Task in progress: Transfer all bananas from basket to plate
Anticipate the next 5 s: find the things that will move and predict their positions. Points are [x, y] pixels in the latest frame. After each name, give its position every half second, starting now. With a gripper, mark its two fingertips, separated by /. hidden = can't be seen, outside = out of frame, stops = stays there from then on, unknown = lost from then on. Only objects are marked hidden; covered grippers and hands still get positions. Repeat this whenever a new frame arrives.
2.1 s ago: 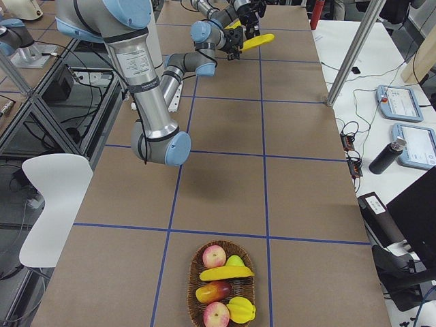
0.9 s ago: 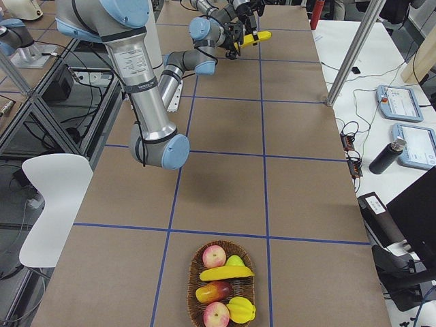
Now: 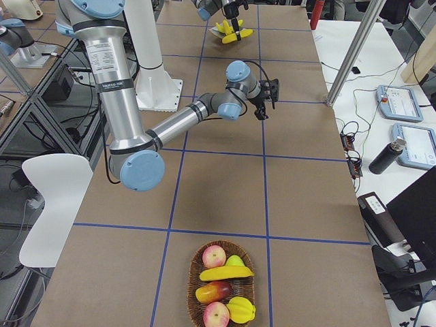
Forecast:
robot's left gripper: [239, 42]/[239, 40] [233, 36]/[231, 37] [231, 29]/[229, 30] [231, 28]/[228, 30] [233, 26]/[227, 32] [235, 27]/[227, 32] [238, 29]/[230, 34] stops
robot's right gripper: [268, 100]/[267, 118] [271, 132]/[271, 150] [276, 155]/[277, 174] [277, 159]/[278, 178] [277, 159]/[278, 178] [279, 162]/[280, 181] [276, 187]/[279, 208] [261, 226]/[266, 251] [239, 254]/[242, 281] [239, 268]/[240, 281] [241, 265]/[242, 277]

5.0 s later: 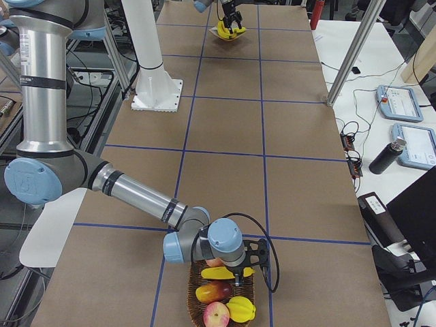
yellow banana: [227, 272] [231, 275] [235, 276] [251, 257] [264, 216] [276, 162] [275, 121] [267, 89] [256, 68] [249, 59] [247, 54]
robot's left gripper: [240, 31]/[232, 35] [240, 31]/[232, 35] [240, 31]/[232, 36] [240, 32]/[232, 36] [245, 35]/[238, 37] [249, 40]/[244, 37] [245, 46]/[241, 39] [242, 49]/[237, 41] [242, 51]/[237, 43] [240, 53]/[235, 45] [237, 55]/[233, 47]
robot's right gripper: [241, 265]/[241, 278] [244, 264]/[245, 275] [248, 269]/[248, 281] [266, 251]/[266, 264] [282, 214]/[281, 225] [290, 156]/[289, 165] [290, 108]/[288, 116] [278, 79]/[276, 87] [263, 64]/[261, 71] [255, 56]/[253, 63] [253, 51]/[251, 58]

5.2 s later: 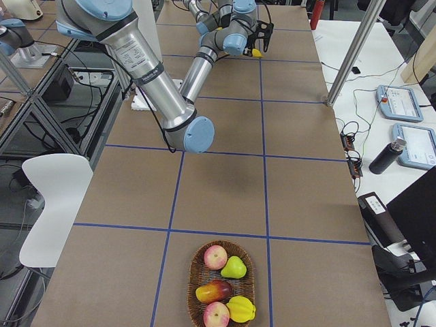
yellow banana: [246, 52] [244, 54] [242, 56] [240, 49] [237, 39] [234, 29] [231, 19] [233, 21] [234, 23] [234, 25] [233, 26]
robot's left gripper: [236, 56]/[231, 49] [230, 58]/[226, 52] [228, 59]/[226, 55] [229, 56]/[227, 54] [231, 46]/[227, 46] [226, 32]/[221, 33] [225, 21]/[220, 22] [226, 20]/[221, 20] [229, 22]/[224, 23] [233, 25]/[228, 26] [236, 24]/[227, 26]
robot's right gripper: [252, 49]/[250, 56] [252, 48]/[250, 55] [257, 42]/[253, 59] [270, 59]/[265, 76] [280, 92]/[276, 109] [285, 112]/[282, 130] [285, 135]/[285, 153] [283, 151]/[286, 170] stops

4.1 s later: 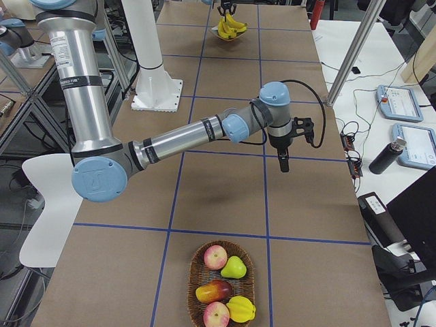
robot's left gripper: [230, 23]/[225, 24] [233, 25]/[229, 26] [237, 24]/[226, 25] [240, 21]/[228, 23] [253, 13]/[244, 15] [260, 5]/[254, 8] outside/[257, 2] outside outside outside outside
robot's right gripper: [284, 152]/[286, 171] [284, 152]/[286, 171] [283, 152]/[285, 171] [283, 152]/[285, 171] [282, 155]/[283, 174] [275, 167]/[276, 188] [262, 184]/[263, 206] [253, 194]/[255, 217] [248, 199]/[248, 222] [237, 206]/[236, 230] [235, 208]/[234, 231]

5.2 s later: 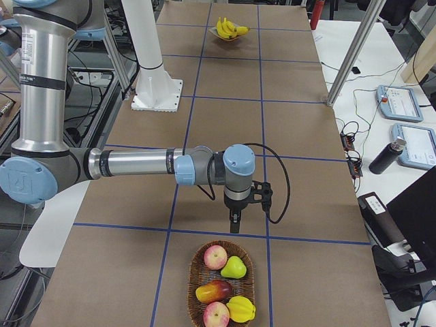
robot's right gripper: [235, 207]/[234, 230] [235, 205]/[234, 228] [236, 202]/[234, 225] [236, 201]/[234, 224] [237, 199]/[235, 222] [238, 198]/[236, 221] stops

